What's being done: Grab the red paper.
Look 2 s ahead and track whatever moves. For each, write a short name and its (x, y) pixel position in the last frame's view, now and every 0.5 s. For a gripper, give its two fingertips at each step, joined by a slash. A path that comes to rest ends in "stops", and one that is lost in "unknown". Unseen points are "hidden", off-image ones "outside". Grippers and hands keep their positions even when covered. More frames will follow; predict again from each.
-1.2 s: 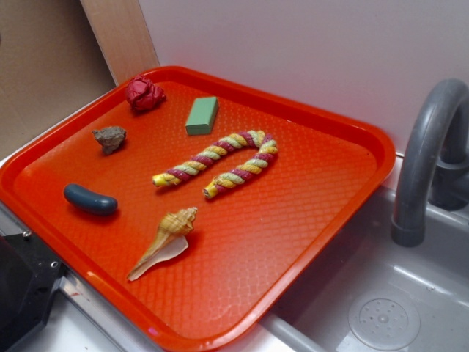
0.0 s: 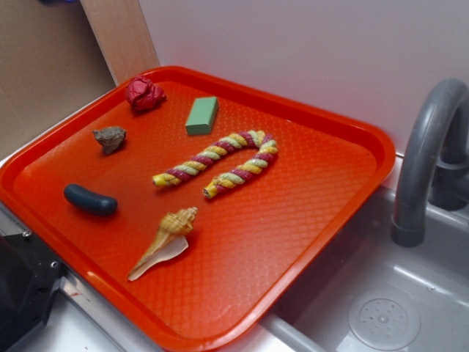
robot's right gripper: outside (116, 24)/(166, 13) (111, 50)/(157, 45) (115, 82)/(159, 80) (139, 98)/(174, 94)

